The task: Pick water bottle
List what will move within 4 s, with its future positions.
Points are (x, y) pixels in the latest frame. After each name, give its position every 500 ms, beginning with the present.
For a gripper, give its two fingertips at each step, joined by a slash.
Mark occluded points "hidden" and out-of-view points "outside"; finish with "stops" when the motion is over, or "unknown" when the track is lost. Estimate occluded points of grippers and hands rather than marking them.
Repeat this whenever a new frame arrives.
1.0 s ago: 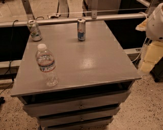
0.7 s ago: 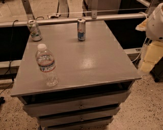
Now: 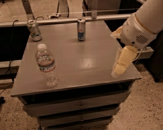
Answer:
robot gripper: (111, 35)/(114, 75) (89, 42)/(90, 79) (70, 46)/(68, 82) (67, 46)/(65, 82) (64, 46)/(62, 83) (59, 45)/(55, 82) (55, 48)/(49, 81) (51, 52)/(43, 77) (46, 55)/(39, 69)

